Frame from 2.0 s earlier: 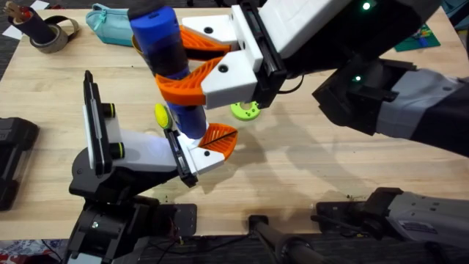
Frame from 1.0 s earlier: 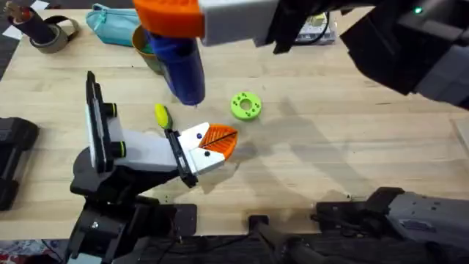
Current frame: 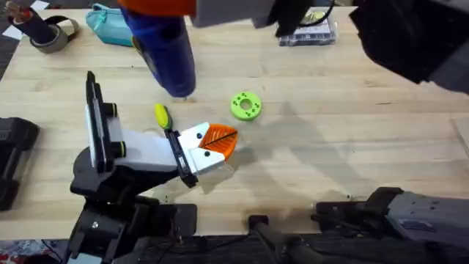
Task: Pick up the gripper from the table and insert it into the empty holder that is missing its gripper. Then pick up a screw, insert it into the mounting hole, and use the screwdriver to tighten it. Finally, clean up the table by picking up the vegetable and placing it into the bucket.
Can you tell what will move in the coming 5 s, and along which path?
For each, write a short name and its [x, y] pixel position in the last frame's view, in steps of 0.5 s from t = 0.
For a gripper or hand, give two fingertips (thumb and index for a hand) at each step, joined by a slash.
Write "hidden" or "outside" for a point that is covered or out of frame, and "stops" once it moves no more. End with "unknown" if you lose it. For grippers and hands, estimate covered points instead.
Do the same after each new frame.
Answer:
blue electric screwdriver: [156, 18] [163, 34] [169, 45] [173, 55] [171, 58] [171, 60] [170, 60] [170, 61] [170, 62] stops
right gripper: [111, 0]/[116, 0] [119, 1]/[122, 0] [138, 30]/[139, 12] [153, 54]/[152, 22] [151, 56]/[150, 25] [150, 58]/[149, 27] [150, 59]/[148, 29] [149, 60]/[148, 30] [150, 63]/[149, 33] [150, 65]/[148, 35] [151, 66]/[149, 37]

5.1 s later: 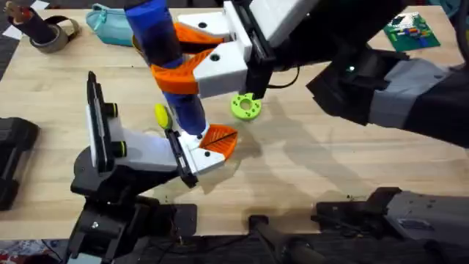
blue electric screwdriver: [171, 65] [174, 70] [174, 70] [173, 69] [172, 68] [172, 70] [171, 72] [168, 67] [166, 56] [179, 38] [233, 36]
right gripper: [151, 66]/[149, 37] [158, 72]/[156, 44] [158, 71]/[156, 44] [156, 68]/[154, 42] [155, 67]/[154, 41] [156, 70]/[154, 43] [156, 77]/[154, 47] [151, 70]/[150, 40] [146, 53]/[146, 25] [156, 15]/[160, 7] [213, 18]/[218, 13]

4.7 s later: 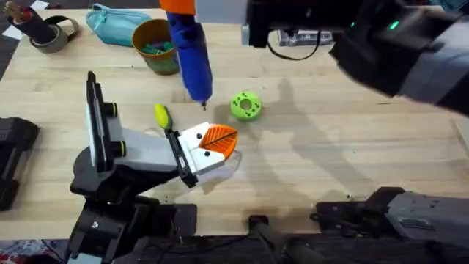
blue electric screwdriver: [184, 31] [265, 39] [330, 51] [329, 76] [326, 80] stops
left gripper: [237, 130]/[238, 132] [237, 130]/[238, 132] [237, 130]/[238, 132] [237, 130]/[238, 132] [235, 127]/[240, 136] [219, 109]/[242, 144] [177, 86]/[212, 103] [137, 69]/[181, 71] [114, 83]/[154, 81] [125, 102]/[165, 95] [137, 121]/[176, 110]
right gripper: [160, 0]/[166, 0] [248, 29]/[253, 21] [316, 59]/[321, 45] [307, 85]/[313, 71] [303, 92]/[311, 74] [306, 92]/[320, 65] [351, 58]/[372, 40] [390, 38]/[419, 28] [401, 67]/[437, 58] [396, 70]/[433, 61] [391, 73]/[430, 64]

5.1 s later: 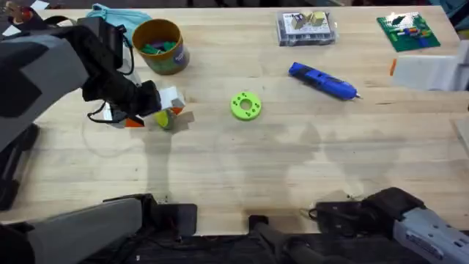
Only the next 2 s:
left gripper: [139, 125]/[178, 113] [136, 123]/[176, 112] [132, 121]/[174, 111] [130, 120]/[171, 112] [129, 121]/[169, 116]
right gripper: [391, 74]/[429, 65] [386, 75]/[426, 67] [380, 77]/[423, 70] [372, 79]/[422, 72] [364, 80]/[423, 73]
hand on the right: outside outside outside [320, 132]/[331, 122] [316, 84]/[332, 71]

